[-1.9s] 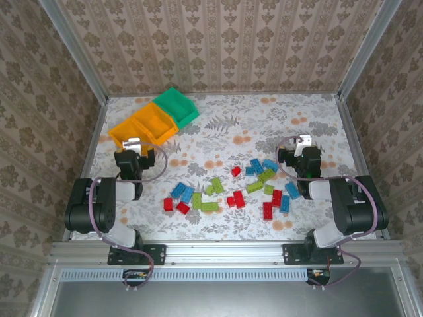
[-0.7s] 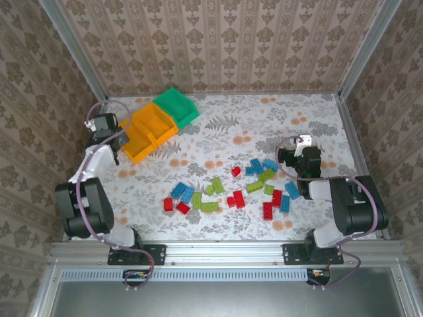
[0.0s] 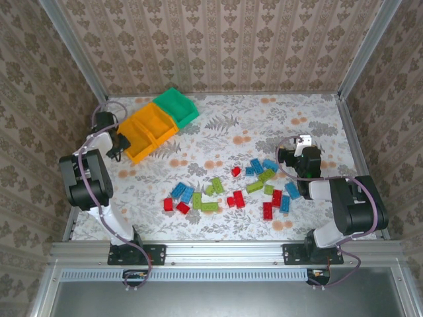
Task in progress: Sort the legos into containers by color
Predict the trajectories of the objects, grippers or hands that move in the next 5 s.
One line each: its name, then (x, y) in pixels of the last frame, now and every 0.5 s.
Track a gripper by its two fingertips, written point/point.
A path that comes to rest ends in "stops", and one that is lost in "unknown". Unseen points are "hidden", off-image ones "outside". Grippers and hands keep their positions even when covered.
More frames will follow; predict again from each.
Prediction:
joined orange and green bins: (154, 125) (178, 126) (197, 130) (214, 133) stops
blue lego brick: (270, 165) (270, 165) (270, 165) (270, 165) (270, 165) (270, 165) (270, 165) hidden hidden hidden (246, 141)
robot's left gripper: (115, 152)/(123, 146) (135, 141)/(137, 140) (162, 135)/(164, 135) (171, 136)/(177, 135) (163, 138)/(182, 136) (158, 142)/(180, 142) (157, 144)/(179, 145) (157, 143)/(179, 144) (158, 147)/(180, 148) (170, 150)/(191, 154) (170, 151)/(192, 156)
robot's right gripper: (281, 146)/(304, 146) (281, 146)/(304, 146) (281, 146)/(304, 146) (281, 141)/(303, 141) (277, 148)/(297, 153) (264, 163)/(284, 171) (263, 162)/(282, 170) (266, 163)/(279, 169) (252, 140)/(265, 143) (239, 134)/(252, 136) (237, 133)/(256, 137)

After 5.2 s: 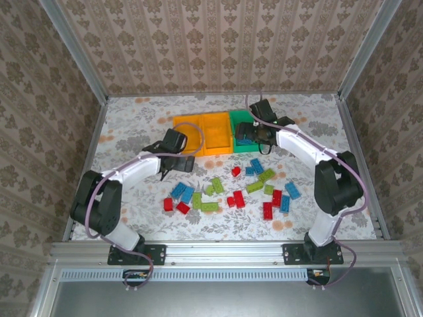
small red lego piece: (236, 171) (236, 171) (236, 171) hidden hidden hidden hidden (217, 143) stops
robot's left gripper: (166, 158)/(187, 163) (164, 178)/(186, 181) (163, 179)/(186, 180) (162, 178)/(184, 179) (161, 178)/(184, 179) (162, 179)/(184, 180) (164, 176)/(187, 177) (172, 174)/(194, 178) (193, 177)/(211, 189) (203, 186)/(215, 195) (206, 188)/(210, 191)
robot's right gripper: (240, 134)/(260, 137) (245, 145)/(264, 147) (232, 164)/(249, 162) (228, 175)/(244, 169) (231, 175)/(239, 171) (225, 160)/(232, 158) (216, 134)/(224, 135) (212, 138)/(227, 140) (235, 159)/(252, 160) (259, 154)/(277, 158) (263, 159)/(282, 163)

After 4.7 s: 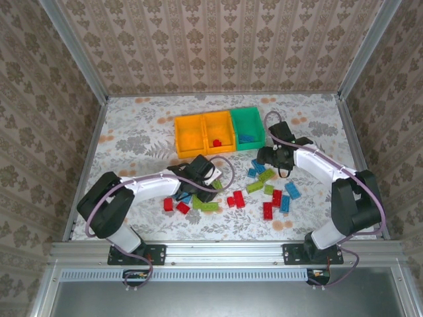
blue lego brick: (258, 166) (258, 166) (258, 166) (258, 166) hidden hidden (253, 132) stops
robot's left gripper: (206, 188)/(212, 194) (201, 176)/(205, 179) (181, 127)/(186, 127) (183, 136)/(188, 137) (181, 137)/(200, 139) (181, 149)/(202, 156) (175, 166)/(196, 173) (197, 176)/(217, 179) (209, 186)/(228, 184) (211, 188)/(226, 187) (212, 188)/(219, 187)
robot's right gripper: (262, 160)/(280, 163) (264, 163)/(282, 166) (257, 166)/(275, 166) (253, 166)/(266, 164) (257, 163)/(263, 163) (255, 137)/(261, 137) (247, 127)/(253, 129) (244, 127)/(255, 131) (246, 124)/(260, 129) (259, 131)/(273, 136) (271, 140)/(285, 145)

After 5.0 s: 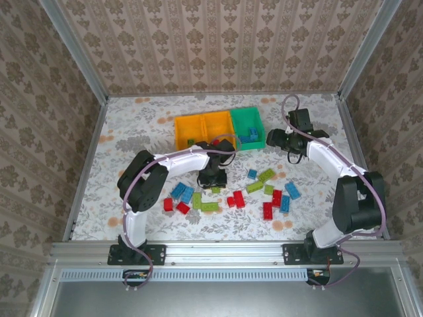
long green lego brick: (215, 186) (200, 157) hidden (182, 129) (185, 131) (189, 135) stops
robot's left gripper: (212, 188)/(219, 187) (198, 160)/(205, 159) (176, 133)/(183, 132) (177, 130)/(184, 129) (177, 129)/(190, 128) (178, 134)/(198, 135) (170, 144)/(192, 145) (166, 149)/(188, 150) (164, 150)/(186, 151) (163, 151)/(185, 153) (163, 154)/(185, 155)
robot's right gripper: (271, 140)/(285, 144) (271, 153)/(286, 158) (259, 160)/(274, 162) (256, 165)/(271, 167) (254, 169)/(271, 171) (245, 171)/(262, 172) (242, 175)/(258, 175) (244, 174)/(256, 173) (245, 174)/(261, 172) (242, 175)/(256, 168) (244, 177)/(254, 170)

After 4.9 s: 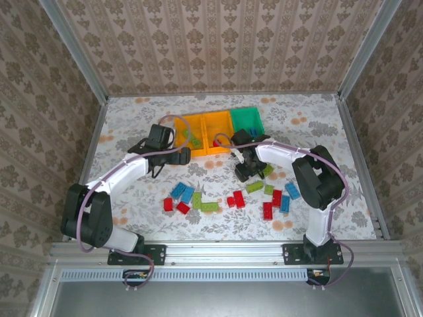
robot's left gripper: (163, 154)/(185, 155) (163, 154)/(185, 155) (162, 156)/(184, 157) (167, 164)/(189, 167) (175, 170)/(197, 174) (170, 183)/(189, 186) (166, 188)/(183, 190) (166, 190)/(182, 192) (170, 190)/(181, 190) (173, 185)/(180, 185) (191, 154)/(197, 155)
robot's right gripper: (244, 177)/(254, 170) (242, 173)/(250, 168) (244, 159)/(248, 157) (248, 131)/(252, 131) (245, 130)/(254, 132) (243, 133)/(257, 136) (244, 136)/(258, 139) (244, 136)/(258, 139) (244, 136)/(258, 139) (248, 126)/(262, 130) (265, 131)/(276, 134)

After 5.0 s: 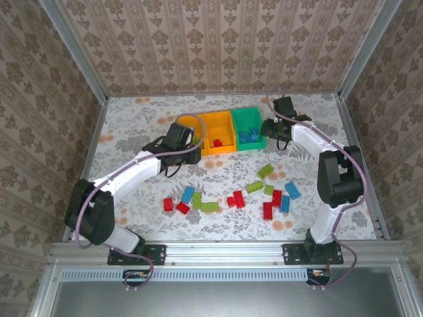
blue lego brick: (292, 190) (292, 190) (292, 190) (292, 190) hidden hidden hidden hidden hidden hidden (242, 120)
red lego brick: (277, 198) (277, 198) (277, 198) (277, 198) (277, 198) (273, 206) stops
robot's left gripper: (190, 155)/(197, 155) (208, 146)/(214, 147) (223, 131)/(229, 132) (241, 120)/(246, 121) (245, 122)/(250, 122) (244, 121)/(253, 120) (242, 121)/(257, 121) (230, 126)/(248, 125) (200, 141)/(218, 139) (182, 171)/(203, 175) (176, 189)/(193, 192)
robot's right gripper: (265, 131)/(276, 134) (263, 132)/(268, 133) (258, 151)/(267, 152) (274, 166)/(295, 173) (282, 188)/(302, 197) (286, 192)/(303, 198) (288, 191)/(296, 193) (272, 157)/(278, 158) (245, 131)/(250, 132) (237, 126)/(250, 129) (241, 134)/(258, 137)

